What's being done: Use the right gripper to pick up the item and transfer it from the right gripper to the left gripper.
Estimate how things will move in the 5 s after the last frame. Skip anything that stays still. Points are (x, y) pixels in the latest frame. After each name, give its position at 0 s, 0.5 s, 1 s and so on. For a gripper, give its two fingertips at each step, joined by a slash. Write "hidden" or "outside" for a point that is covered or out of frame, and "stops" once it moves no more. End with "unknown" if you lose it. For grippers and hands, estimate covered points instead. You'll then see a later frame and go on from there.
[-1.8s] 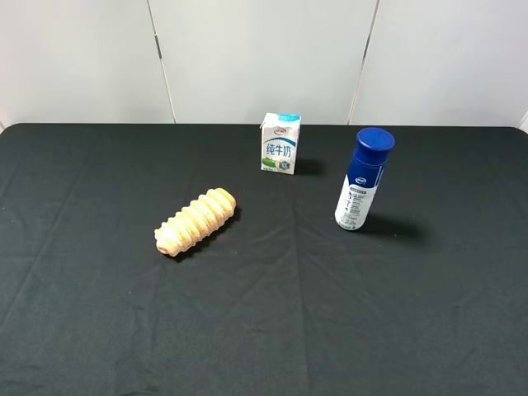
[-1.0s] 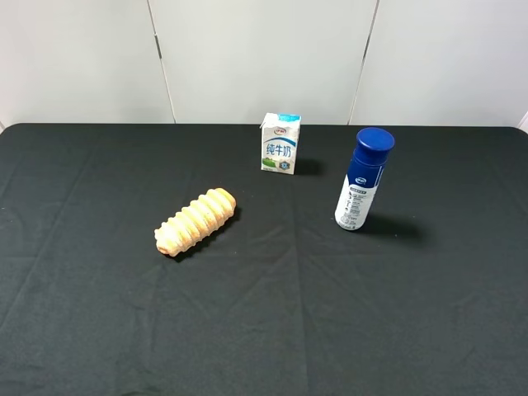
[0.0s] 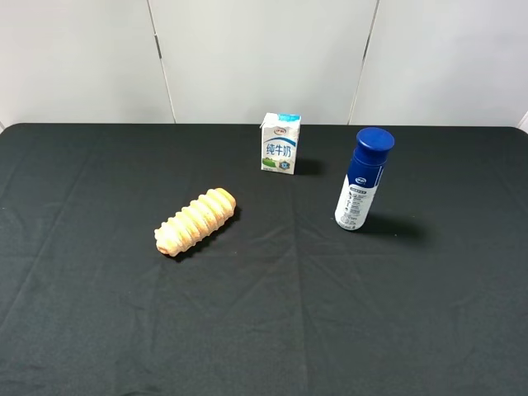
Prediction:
right gripper: outside outside (410, 99)/(476, 71) (367, 105)/(428, 76) (352, 126)/(406, 100) (348, 149)/(399, 121) (343, 165)/(392, 137) (339, 178)/(386, 151) (340, 189)/(386, 162) (348, 191)/(382, 172) (351, 180)/(377, 167)

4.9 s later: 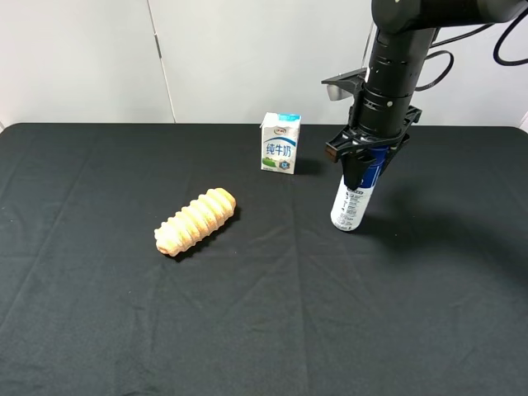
blue and white bottle: (361, 181) (360, 148) (353, 125) (327, 135) (301, 144) (279, 151) (275, 147) (272, 139) (275, 121) (268, 115) (260, 111)
left gripper: outside outside outside outside outside outside outside outside outside (89, 197)/(45, 127) (163, 203)/(124, 130)
right gripper: (351, 189)/(377, 175) (351, 154)/(376, 141) (343, 130)/(369, 118) (316, 141)/(345, 126) (289, 151)/(320, 135) (267, 159)/(300, 142) (267, 156)/(297, 140) (268, 148)/(295, 134) (272, 126)/(298, 116) (262, 121)/(289, 112) (255, 117)/(282, 109)

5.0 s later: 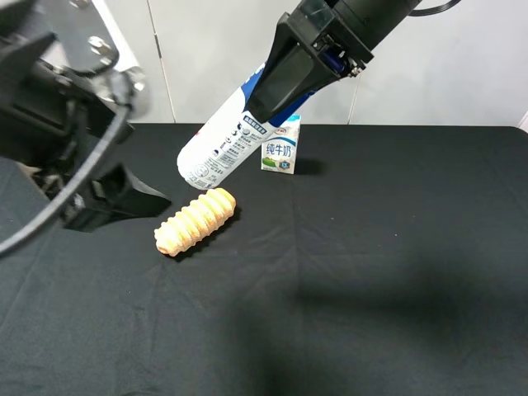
left gripper: (168, 204)/(130, 130) (213, 200)/(175, 132) (248, 197)/(211, 127) (260, 192)/(226, 122) (249, 165)/(229, 122) (250, 166)/(230, 123) stops
right gripper: (254, 116)/(281, 109) (250, 113)/(277, 106) (248, 111)/(276, 104) (248, 111)/(276, 104) (249, 111)/(276, 105) (253, 107)/(290, 100) (257, 103)/(303, 95) (267, 96)/(318, 89) (307, 102)/(357, 92) (361, 117)/(410, 102) (483, 200)/(523, 181)

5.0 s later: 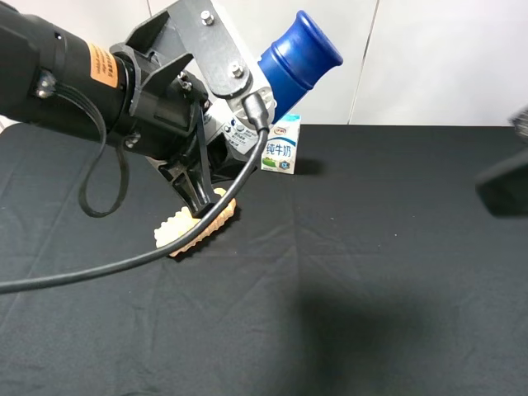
blue and white bottle: (254, 103) (254, 103) (254, 103) (255, 102) (255, 102) (247, 79) (236, 50) (189, 21) (85, 1) (35, 24) (65, 80)
left gripper: (253, 167)/(231, 122) (253, 167)/(231, 122) (253, 166)/(231, 122) (254, 166)/(231, 121) (254, 165)/(232, 121) (248, 142)/(222, 100) (241, 112)/(209, 72) (206, 76)/(164, 42) (117, 45)/(65, 23) (63, 68)/(15, 50) (86, 118)/(48, 101)

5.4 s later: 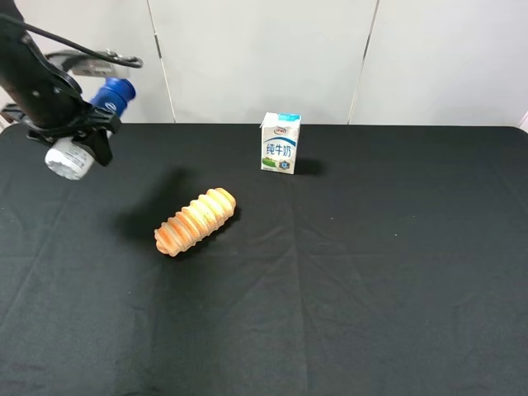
blue and white bottle: (91, 129) (101, 159) (100, 189) (103, 201) (111, 207) stops
left gripper: (107, 162)/(78, 147) (114, 189)/(85, 175) (112, 218)/(83, 203) (115, 223)/(79, 211) (126, 217)/(71, 211) (126, 211)/(68, 205) (113, 184)/(49, 176) (54, 122)/(9, 112) outside outside outside

